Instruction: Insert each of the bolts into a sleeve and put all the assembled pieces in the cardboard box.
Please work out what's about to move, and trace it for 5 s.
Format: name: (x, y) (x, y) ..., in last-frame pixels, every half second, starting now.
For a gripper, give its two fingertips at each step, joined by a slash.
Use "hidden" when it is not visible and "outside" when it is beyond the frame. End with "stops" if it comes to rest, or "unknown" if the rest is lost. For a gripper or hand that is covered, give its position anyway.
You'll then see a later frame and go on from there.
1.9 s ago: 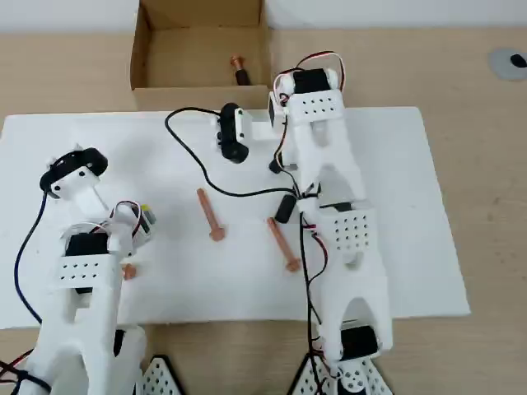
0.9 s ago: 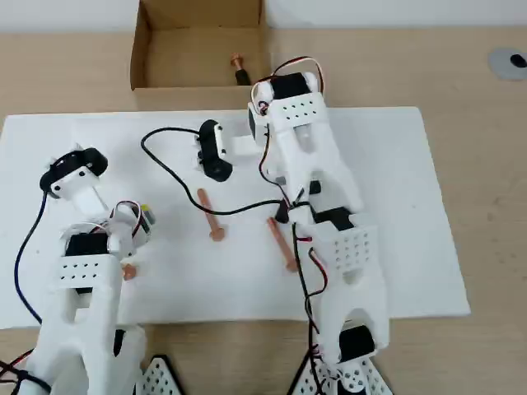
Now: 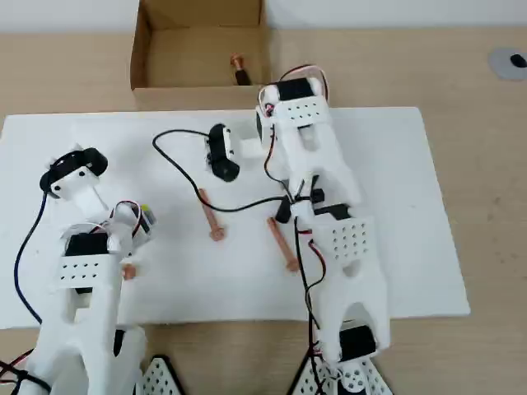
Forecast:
left gripper: (130, 211)/(144, 207) (130, 211)/(144, 207) (123, 213)/(138, 208) (115, 212)/(129, 207) (106, 209)/(120, 203) (97, 207)/(111, 200) (95, 204)/(110, 202) (99, 202)/(115, 207) (102, 200)/(119, 212) (103, 198)/(120, 212) (95, 193)/(111, 205)
right gripper: (296, 188)/(299, 164) (291, 180)/(303, 159) (300, 178)/(318, 162) (304, 176)/(326, 162) (306, 174)/(328, 161) (307, 173)/(330, 159) (313, 173)/(336, 160) (322, 174)/(344, 162) (329, 175)/(351, 163) stops

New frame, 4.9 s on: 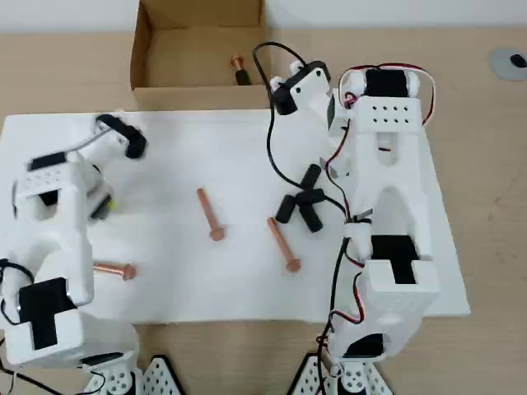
copper-colored bolt: hidden hidden (85, 217) (85, 221) (82, 220) (71, 203) (71, 200) (72, 210) (75, 218) (78, 223) (77, 224)
left gripper: (95, 193)/(111, 206) (95, 190)/(112, 202) (83, 197)/(97, 208) (87, 203)/(98, 215) (88, 203)/(97, 214) (78, 183)/(86, 186) (58, 189)/(66, 184) (58, 203)/(66, 197) (63, 209)/(71, 204) (66, 213)/(74, 209) (66, 213)/(73, 209)
right gripper: (331, 176)/(353, 164) (331, 176)/(353, 164) (331, 184)/(354, 171) (334, 194)/(358, 180) (335, 201)/(360, 187) (324, 200)/(350, 186) (295, 199)/(323, 192) (287, 197)/(316, 193) (286, 180)/(316, 177) (288, 173)/(316, 171) (291, 175)/(316, 175)

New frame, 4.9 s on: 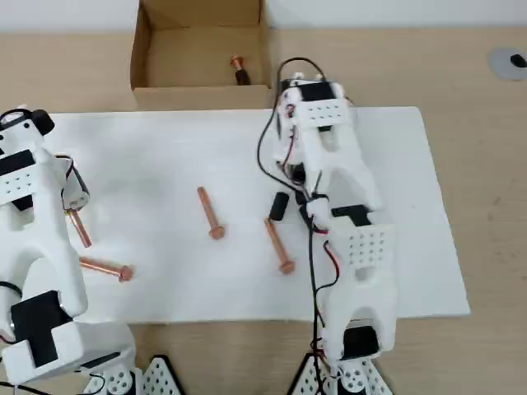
copper-colored bolt: (77, 224) (77, 224) (77, 224) (70, 215) (84, 216) (98, 219) (101, 217) (103, 215) (116, 203) (131, 188) (133, 166)
black sleeve: (300, 174) (309, 177) (312, 175) hidden hidden hidden hidden hidden hidden (170, 193) (172, 198)
left gripper: (66, 213)/(73, 209) (66, 213)/(73, 209) (66, 213)/(73, 209) (58, 202)/(66, 198) (76, 198)/(85, 194) (91, 199)/(101, 195) (93, 198)/(103, 194) (96, 197)/(106, 194) (108, 186)/(120, 183) (123, 173)/(135, 170) (119, 152)/(133, 147)
right gripper: (290, 174)/(315, 175) (297, 176)/(322, 176) (302, 175)/(322, 172) (297, 151)/(316, 143) (305, 128)/(326, 116) (290, 142)/(311, 128) (251, 173)/(270, 160) (214, 180)/(230, 167) (191, 187)/(206, 173) (170, 197)/(186, 182) (166, 205)/(181, 190)

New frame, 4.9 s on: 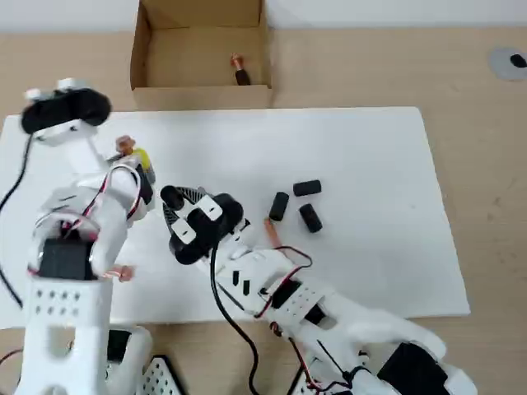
copper-colored bolt: (135, 170) (132, 165) (141, 178) (146, 174) (153, 174) (151, 172) (146, 169) (146, 169) (154, 174) (163, 183) (173, 207)
black sleeve: (172, 197) (173, 199) (174, 200) (174, 200) (175, 200) (175, 200) (174, 200) (174, 200) (175, 201) (175, 203) (178, 216)
left gripper: (123, 153)/(136, 150) (115, 155)/(130, 148) (124, 168)/(139, 161) (128, 164)/(143, 158) (136, 165)/(151, 158) (134, 163)/(149, 156) (129, 160)/(144, 153) (129, 160)/(144, 153) (138, 165)/(153, 159) (148, 172)/(163, 166) (161, 198)/(175, 194)
right gripper: (166, 205)/(181, 189) (167, 206)/(182, 191) (167, 207)/(183, 192) (167, 207)/(183, 193) (168, 207)/(183, 193) (168, 207)/(183, 193) (167, 207)/(183, 193) (167, 208)/(183, 193) (168, 208)/(184, 194) (169, 210)/(184, 196) (170, 217)/(186, 202)

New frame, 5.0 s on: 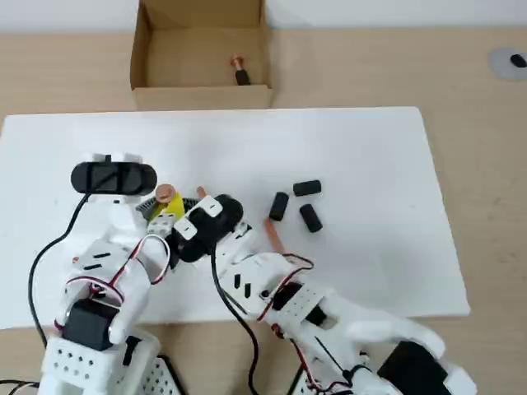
copper-colored bolt: (173, 207) (180, 213) (182, 202) hidden hidden hidden hidden hidden (240, 67) stops
black sleeve: (178, 216) (184, 220) (187, 208) hidden hidden hidden hidden (221, 76) (225, 78) stops
left gripper: (161, 198)/(175, 194) (162, 209)/(184, 207) (125, 194)/(160, 180) (74, 169)/(105, 149) (78, 170)/(105, 159) (88, 181)/(115, 168) (91, 193)/(121, 177) (95, 205)/(126, 184) (100, 219)/(129, 190) (95, 215)/(126, 202) (91, 217)/(123, 208)
right gripper: (170, 217)/(186, 202) (175, 219)/(190, 202) (183, 198)/(199, 184) (203, 131)/(218, 121) (213, 73)/(230, 65) (217, 59)/(235, 52) (216, 63)/(244, 46) (230, 71)/(272, 45) (273, 102)/(308, 85) (279, 171)/(310, 150) (280, 200)/(310, 178)

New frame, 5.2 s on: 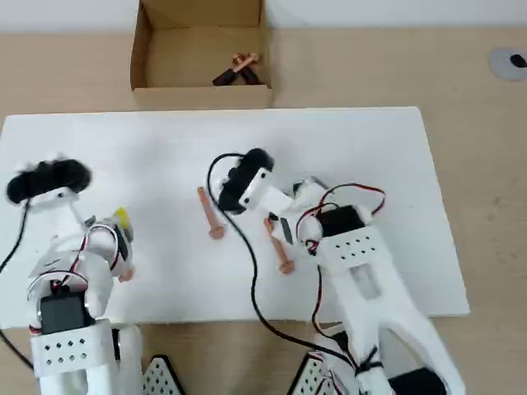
left gripper: (90, 219)/(122, 209) (95, 228)/(128, 224) (102, 218)/(134, 214) (109, 208)/(139, 204) (115, 201)/(144, 197) (117, 206)/(146, 203) stops
right gripper: (279, 202)/(310, 179) (292, 201)/(317, 179) (295, 198)/(319, 177) (298, 194)/(321, 174) (301, 194)/(321, 173) (310, 206)/(315, 180) (312, 207)/(314, 182) (313, 205)/(314, 183) (313, 202)/(316, 182) (316, 192)/(322, 176) (318, 183)/(328, 169)

